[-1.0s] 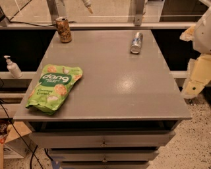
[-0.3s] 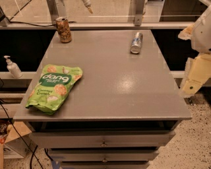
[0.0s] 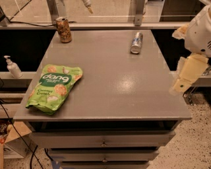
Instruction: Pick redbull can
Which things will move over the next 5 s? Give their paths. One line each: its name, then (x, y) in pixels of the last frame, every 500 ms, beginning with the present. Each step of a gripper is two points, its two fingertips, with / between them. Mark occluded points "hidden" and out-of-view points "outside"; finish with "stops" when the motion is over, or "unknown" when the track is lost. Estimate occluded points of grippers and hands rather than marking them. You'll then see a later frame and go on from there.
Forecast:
robot gripper: (173, 92)/(173, 35) (162, 82)/(169, 33) (156, 80)/(166, 35) (151, 78)/(163, 37) (143, 72)/(157, 36) (140, 68)/(156, 37) (139, 70)/(156, 41) (133, 66)/(153, 42) (127, 60)/(148, 41) (124, 55)/(145, 40) (122, 50)/(143, 37)

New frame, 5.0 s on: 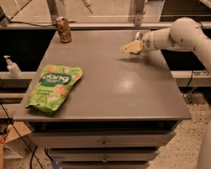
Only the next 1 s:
silver and blue Red Bull can: (137, 43) (134, 42) (128, 39)
robot gripper: (122, 50)/(143, 37) (123, 46)/(139, 37) (127, 47)/(135, 40)

